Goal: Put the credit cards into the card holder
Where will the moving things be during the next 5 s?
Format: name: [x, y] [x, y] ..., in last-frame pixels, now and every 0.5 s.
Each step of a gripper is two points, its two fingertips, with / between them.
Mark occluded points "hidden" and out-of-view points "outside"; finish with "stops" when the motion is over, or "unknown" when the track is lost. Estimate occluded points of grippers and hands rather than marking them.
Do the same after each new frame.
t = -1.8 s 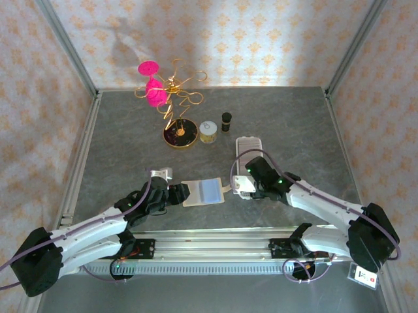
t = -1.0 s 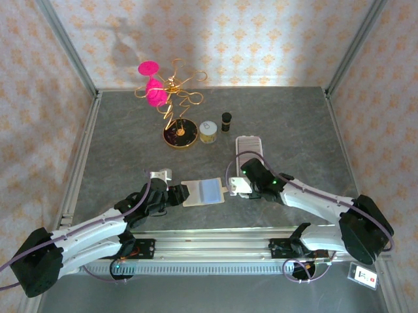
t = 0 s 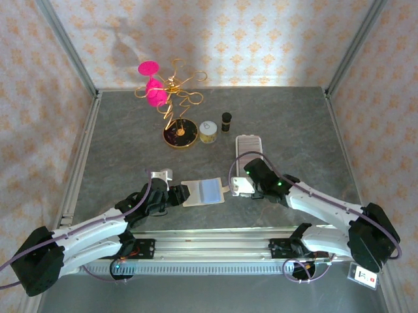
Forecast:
robot's right gripper: [253, 180]/[253, 179] [254, 180]/[254, 180] [252, 182]/[252, 182] [235, 164]/[235, 164] [245, 167]/[245, 167] [257, 182]/[257, 182] [255, 185]/[255, 185] [253, 185]/[253, 185] [255, 184]/[256, 172] [254, 186]/[255, 165] [252, 184]/[253, 169]

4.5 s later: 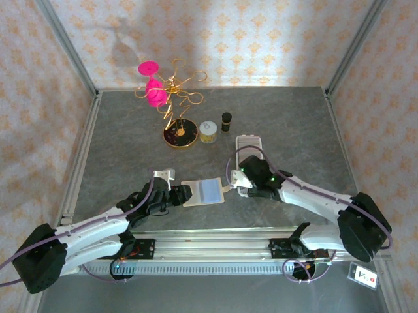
robot's right gripper: [254, 186]/[255, 165] [252, 184]/[253, 169] [253, 181]/[253, 175] [253, 180]/[253, 179] [255, 181]/[255, 181] [254, 183]/[254, 183] [252, 181]/[252, 181] [256, 183]/[256, 183] [255, 183]/[255, 183] [256, 185]/[258, 173] [251, 185]/[254, 162]

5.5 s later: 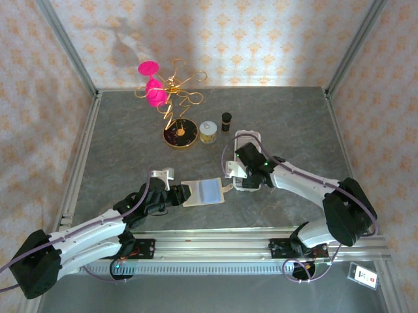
robot's right gripper: [248, 179]/[249, 160] [245, 181]/[245, 159] [245, 178]/[245, 164] [246, 176]/[246, 167] [246, 175]/[246, 172] [247, 174]/[247, 172] [247, 173]/[247, 171] [248, 174]/[248, 166] [248, 172]/[248, 160] [246, 172]/[250, 156] [247, 178]/[250, 157]

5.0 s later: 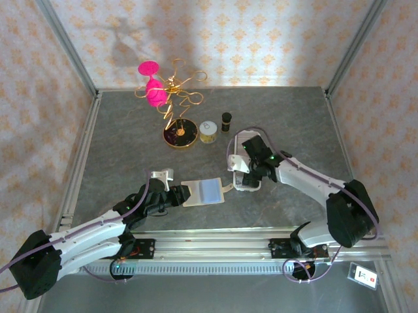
silver credit card: hidden hidden hidden hidden hidden hidden hidden hidden [220, 158] [212, 160] [207, 155]
robot's left gripper: [185, 190]/[190, 189] [185, 190]/[190, 189] [184, 191]/[190, 190] [184, 191]/[190, 190] [184, 191]/[189, 190] [185, 191]/[189, 190] [185, 191]/[190, 190] [190, 178]/[201, 178] [201, 161]/[206, 163] [206, 163]/[206, 165] [201, 162]/[201, 162]
robot's right gripper: [247, 178]/[250, 157] [242, 180]/[244, 158] [241, 179]/[241, 161] [243, 174]/[243, 165] [244, 171]/[244, 166] [244, 168]/[244, 166] [245, 170]/[245, 170] [234, 155]/[234, 155] [223, 152]/[223, 152] [218, 152]/[218, 152] [218, 156]/[220, 154]

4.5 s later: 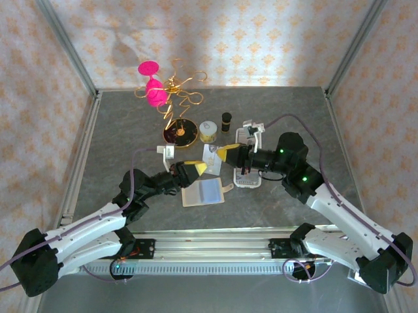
silver credit card: [212, 160] [207, 155] [205, 153] [204, 153] [206, 174] [206, 188] [203, 188] [202, 188] [202, 189] stops
robot's left gripper: [206, 163]/[206, 165] [201, 162]/[201, 162] [199, 159]/[199, 159] [197, 160]/[197, 161] [189, 175]/[191, 175] [187, 191]/[188, 191] [186, 195]/[186, 195] stops
robot's right gripper: [218, 152]/[218, 152] [218, 156]/[220, 154] [214, 154]/[215, 153] [211, 154]/[211, 154] [212, 170]/[212, 170] [209, 189]/[209, 189] [206, 186]/[206, 186] [206, 185]/[206, 185] [208, 187]/[208, 187] [208, 188]/[208, 188] [208, 191]/[208, 191]

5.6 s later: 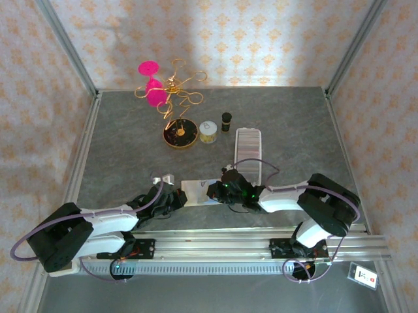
silver credit card: [206, 191] [205, 192] [203, 192] [202, 192] [202, 193] [201, 193] [202, 193] [201, 193] [199, 192] [196, 192] [194, 192]
robot's right gripper: [208, 191]/[208, 191] [208, 193]/[208, 193] [206, 190]/[206, 190] [206, 189]/[206, 189] [206, 191]/[206, 191] [205, 192]/[205, 192] [205, 192]/[205, 192] [203, 192]/[203, 192] [196, 191]/[200, 192] [202, 189]/[205, 189] [201, 188]/[202, 189]

